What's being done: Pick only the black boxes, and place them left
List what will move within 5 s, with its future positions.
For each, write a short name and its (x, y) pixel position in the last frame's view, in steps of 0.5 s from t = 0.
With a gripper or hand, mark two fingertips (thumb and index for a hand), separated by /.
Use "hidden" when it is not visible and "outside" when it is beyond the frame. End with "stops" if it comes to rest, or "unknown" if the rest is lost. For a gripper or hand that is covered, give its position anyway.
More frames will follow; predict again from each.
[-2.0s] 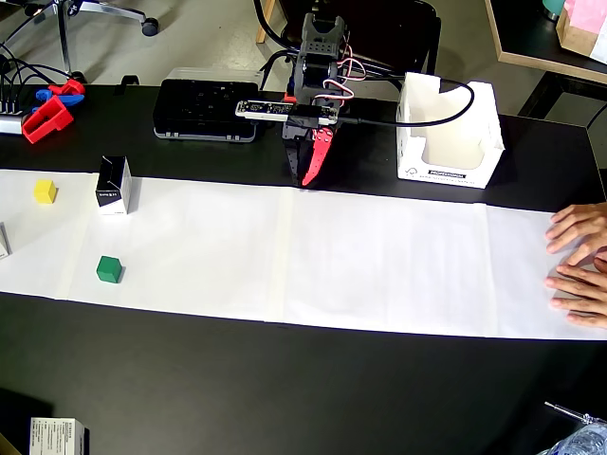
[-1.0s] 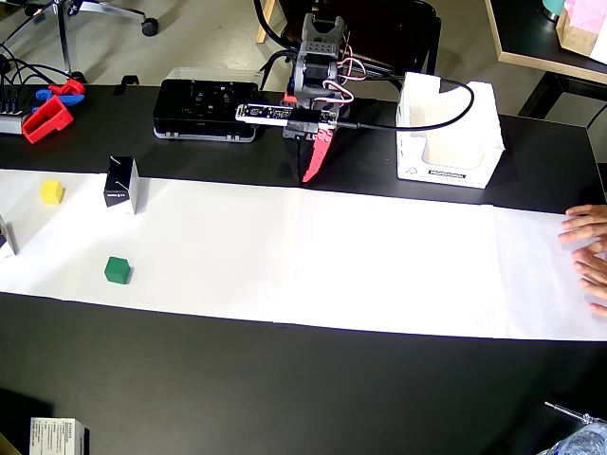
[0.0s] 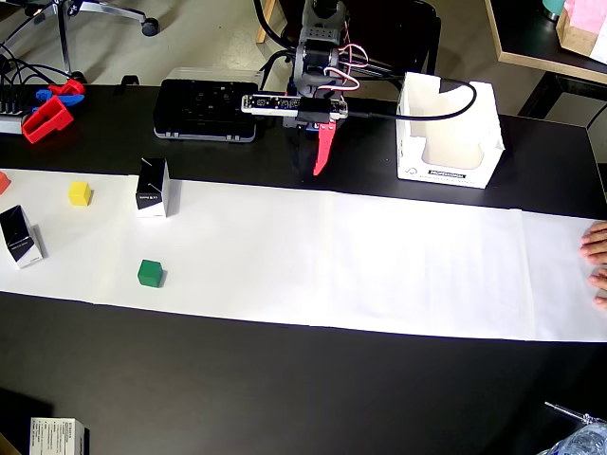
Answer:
black and white box: (153, 188) (175, 189) (193, 191) (209, 193) (228, 194) (261, 190) (325, 156) (425, 102) (456, 87) (469, 107) (468, 122)
black and white box: (20, 237) (40, 239) (57, 241) (71, 243) (89, 244) (112, 247) (129, 248) (151, 251) (169, 252) (187, 254) (202, 256)
black and white box: hidden hidden hidden hidden (3, 217) (12, 219) (26, 220) (43, 222) (59, 224) (74, 225) (87, 227)
green cube: (150, 273) (174, 275) (194, 278) (210, 280) (231, 282) (257, 284) (277, 286) (301, 287) (320, 289) (339, 291) (354, 293)
yellow cube: (80, 193) (100, 195) (117, 196) (131, 197) (148, 199) (171, 201) (188, 202) (210, 204) (227, 206) (244, 207) (258, 209)
orange cube: (1, 182) (16, 183) (30, 184) (42, 185) (57, 186) (77, 188) (93, 189) (111, 191) (127, 191) (143, 193) (156, 194)
hand on the left: (605, 265)/(588, 260) outside outside (599, 261)/(565, 252) (605, 254)/(575, 245) (603, 259)/(559, 244) (603, 265)/(565, 253) (601, 263)/(554, 246) (604, 269)/(562, 257) (605, 258)/(571, 246) (594, 272)/(545, 254)
hand on the right: (605, 264)/(597, 271) (605, 259)/(582, 268) (605, 257)/(578, 267) (605, 258)/(587, 268) (605, 261)/(580, 270) (605, 261)/(583, 271) (605, 260)/(570, 270) (605, 265)/(577, 276) (605, 262)/(580, 273) (601, 274)/(563, 278) (605, 268)/(577, 279)
gripper: (301, 176)/(315, 178) (294, 162)/(345, 168) (229, 151)/(301, 174) (203, 164)/(272, 183) (208, 191)/(274, 205) (246, 216)/(273, 220) (318, 174)/(342, 175) (427, 124)/(450, 115) (455, 99)/(477, 93) (455, 107)/(487, 107) (462, 93)/(512, 80)

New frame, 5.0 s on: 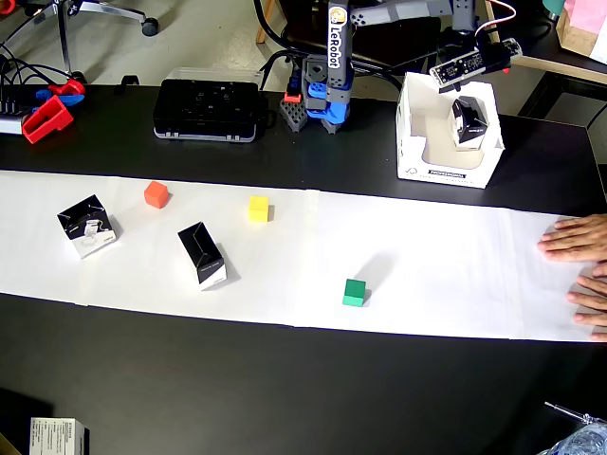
black and white box: (202, 256) (217, 256) (235, 256) (253, 255) (273, 254) (290, 252) (320, 230) (376, 184) (432, 138) (465, 125) (455, 144)
black and white box: (87, 227) (100, 227) (115, 227) (132, 226) (150, 225) (164, 227) (181, 228) (198, 230) (216, 231) (233, 234) (249, 235)
green cube: (354, 293) (369, 293) (385, 293) (403, 291) (422, 289) (436, 291) (453, 293) (470, 295) (487, 296) (502, 298) (516, 298)
yellow cube: (258, 209) (272, 209) (288, 209) (305, 208) (323, 208) (337, 209) (355, 211) (372, 212) (388, 214) (404, 216) (418, 216)
orange cube: (156, 194) (170, 194) (184, 195) (200, 194) (219, 194) (232, 195) (249, 196) (266, 197) (283, 199) (299, 200) (313, 201)
hand on the left: (594, 272)/(545, 254) (592, 276)/(561, 256) (600, 255)/(553, 235) (597, 260)/(550, 242) (597, 260)/(551, 241) (583, 250)/(536, 232) (594, 258)/(546, 241) (599, 260)/(552, 243) (604, 262)/(557, 245) (603, 263)/(556, 245) (593, 264)/(545, 245)
hand on the right: (605, 268)/(577, 279) (587, 276)/(554, 278) (601, 275)/(563, 278) (605, 264)/(574, 272) (601, 263)/(561, 264) (598, 264)/(562, 266) (599, 258)/(563, 263) (600, 264)/(563, 267) (601, 270)/(564, 272) (604, 272)/(569, 275) (605, 267)/(581, 274)
gripper: (462, 93)/(512, 80) (395, 116)/(451, 100) (307, 133)/(380, 132) (283, 188)/(358, 189) (266, 238)/(339, 235) (270, 279)/(331, 268) (315, 235)/(338, 234) (423, 177)/(448, 176) (474, 119)/(497, 113) (456, 134)/(477, 135) (445, 126)/(504, 124)

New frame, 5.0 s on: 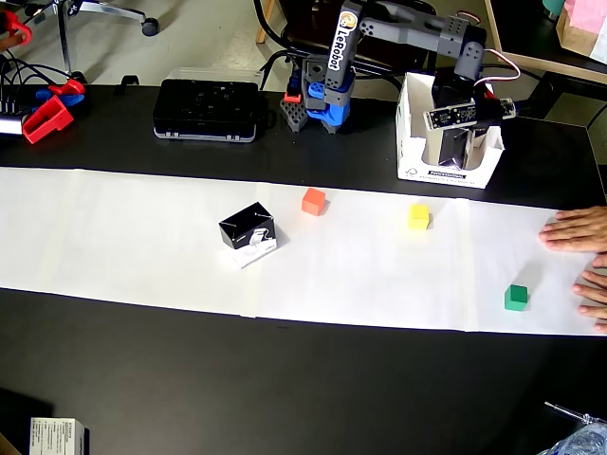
black and white box: (455, 144) (434, 138) stops
black and white box: (249, 235) (266, 235) (286, 238) (298, 239) (307, 237) (342, 227) (386, 160) (394, 82) (414, 50) (445, 71) (468, 108)
green cube: (516, 298) (531, 299) (548, 300) (558, 301) (569, 301) (583, 303) hidden hidden hidden hidden hidden
yellow cube: (418, 216) (434, 218) (452, 220) (463, 221) (475, 223) (490, 224) (505, 226) (519, 228) (535, 230) (549, 232) (562, 234)
orange cube: (313, 201) (330, 203) (348, 205) (360, 206) (373, 207) (390, 208) (405, 210) (421, 212) (440, 214) (457, 216) (471, 217)
hand on the left: (593, 264)/(545, 245) (605, 265)/(561, 246) (599, 264)/(553, 244) (605, 262)/(562, 247) (605, 253)/(566, 235) (605, 262)/(560, 242) (605, 263)/(569, 247) (605, 264)/(585, 250) (605, 271)/(590, 262) (605, 275)/(593, 267) (602, 266)/(594, 255)
hand on the right: (605, 267)/(581, 274) (605, 270)/(570, 278) (605, 269)/(587, 277) (605, 268)/(589, 275) (605, 270)/(594, 279) outside (605, 267)/(582, 275) (605, 269)/(583, 277) (605, 274)/(592, 283) (605, 279)/(598, 290) (605, 282)/(598, 294)
gripper: (445, 126)/(504, 124) (390, 132)/(463, 137) (295, 164)/(337, 211) (289, 202)/(333, 250) (297, 237)/(330, 254) (334, 240)/(355, 245) (374, 179)/(397, 179) (392, 114)/(415, 108) (418, 61)/(437, 48) (434, 83)/(453, 77) (456, 112)/(475, 110)

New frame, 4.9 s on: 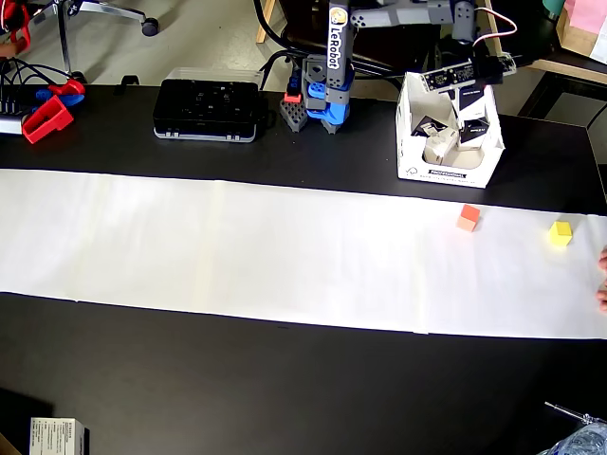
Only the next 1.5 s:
black and white box: (470, 100) (458, 143) stops
yellow cube: (560, 233) (570, 235) (578, 225) hidden
orange cube: (469, 217) (481, 219) stops
hand on the left: (605, 275)/(600, 264) (581, 232)/(571, 218) (590, 227)/(573, 232) (566, 228)/(564, 222)
gripper: (456, 106)/(476, 104) (454, 118)/(497, 117) (441, 113)/(474, 100) (358, 102)/(358, 102)

